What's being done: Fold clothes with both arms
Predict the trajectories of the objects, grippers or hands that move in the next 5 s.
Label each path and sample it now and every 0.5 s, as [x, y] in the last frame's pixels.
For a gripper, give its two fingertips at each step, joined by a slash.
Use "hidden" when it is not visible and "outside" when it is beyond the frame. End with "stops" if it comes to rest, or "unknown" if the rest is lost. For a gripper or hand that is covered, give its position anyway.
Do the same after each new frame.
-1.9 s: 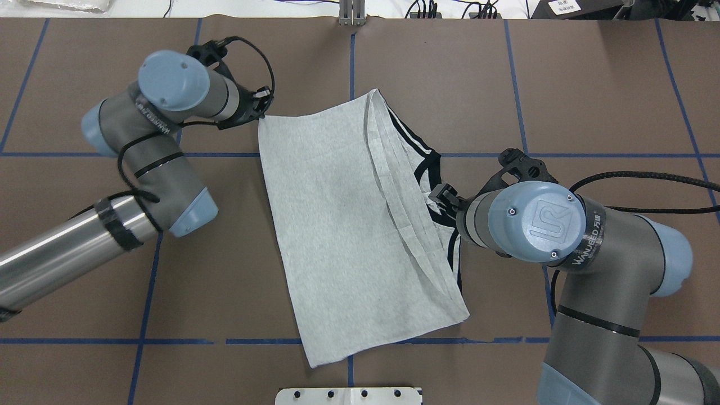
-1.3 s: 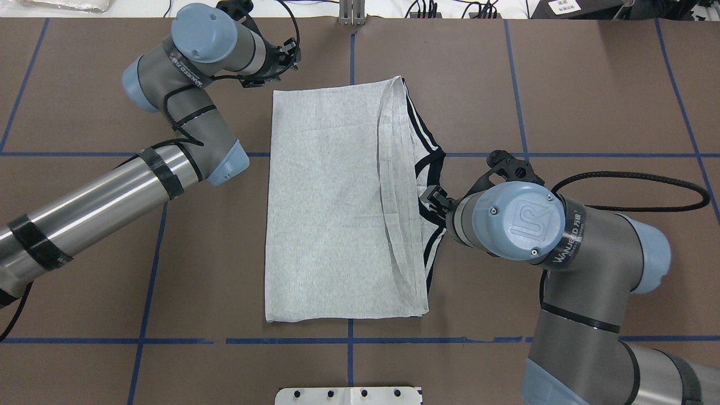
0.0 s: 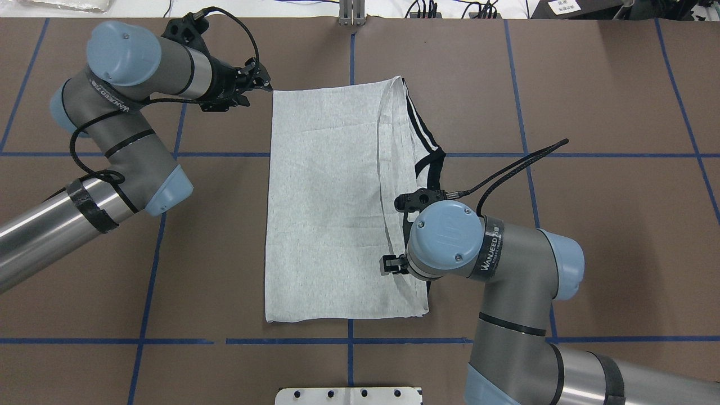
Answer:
robot's left gripper: [249, 102]/[270, 88] [249, 101]/[270, 87] [250, 100]/[271, 85] [252, 99]/[273, 84] [253, 98]/[274, 83] [237, 109]/[259, 94] [235, 112]/[256, 97] stops
robot's right gripper: [397, 269]/[442, 264] [397, 276]/[439, 267] [404, 261]/[444, 249] [441, 244]/[480, 231] [432, 222]/[473, 209] [391, 196]/[431, 184] [385, 173]/[423, 163] [427, 158]/[463, 145] [428, 152]/[467, 143] [403, 185]/[444, 196] [380, 232]/[414, 259]

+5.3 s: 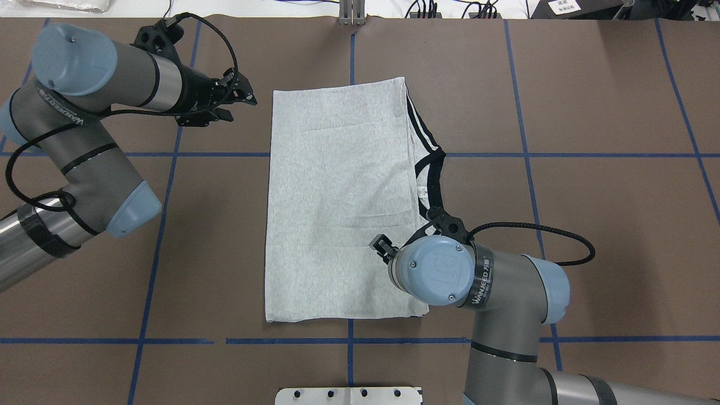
robot's left gripper: [233, 116]/[255, 101] [233, 116]/[255, 101] [232, 116]/[255, 101] [232, 116]/[254, 101] [232, 115]/[254, 100] [232, 115]/[254, 100] [231, 115]/[254, 99] [235, 128]/[257, 110] [255, 216]/[276, 196] [257, 290]/[278, 269] [259, 319]/[280, 300]
robot's right gripper: [384, 254]/[417, 285] [388, 274]/[420, 305] [391, 279]/[423, 309] [393, 282]/[423, 311] [394, 285]/[422, 311] [400, 293]/[414, 307] [403, 300]/[406, 304] stops

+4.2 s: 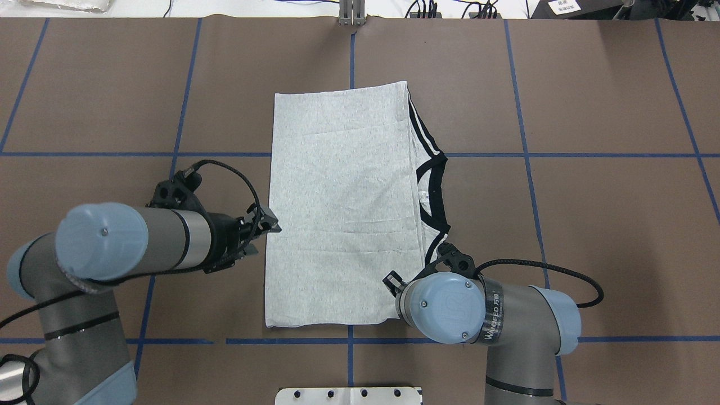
grey T-shirt with black stripes: [350, 207] [350, 207] [350, 208] [351, 210] [353, 214] [354, 218] [356, 228] [356, 216] [356, 193] [356, 185] [356, 181]
robot's left gripper: [257, 246]/[279, 226] [257, 305]/[279, 284] [260, 323]/[280, 304] [262, 327]/[279, 311] [270, 320]/[271, 319] [275, 318]/[276, 318] [278, 333]/[278, 332] [277, 300]/[277, 299] [274, 202]/[274, 202] [269, 151]/[270, 150] [275, 136]/[276, 135]
robot's right gripper: [404, 301]/[407, 304] [404, 301]/[407, 304] [403, 301]/[406, 305] [403, 301]/[406, 304] [403, 301]/[407, 304] [404, 302]/[408, 305] [410, 318]/[413, 323] [410, 289]/[412, 294] [414, 215]/[416, 219] [406, 165]/[408, 169] [397, 144]/[399, 148]

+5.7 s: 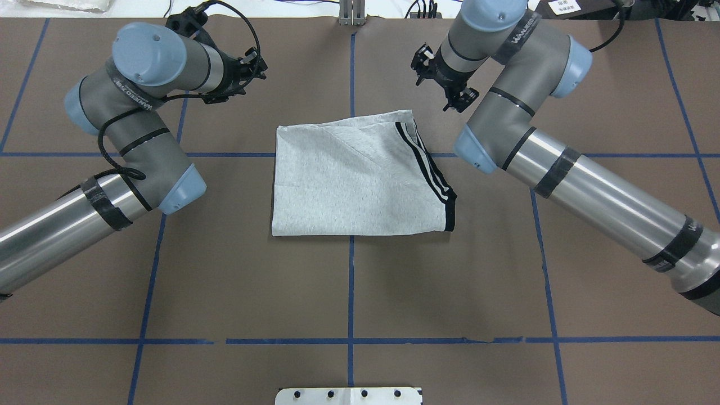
robot's left gripper: [245, 90]/[263, 76] [232, 82]/[252, 71] [164, 80]/[187, 77] [61, 82]/[86, 90] outside/[5, 87] outside outside outside outside outside outside
robot's right gripper: [421, 86]/[444, 107] [472, 68]/[506, 88] [564, 67]/[602, 79] [676, 92]/[716, 93] outside outside outside outside outside stops

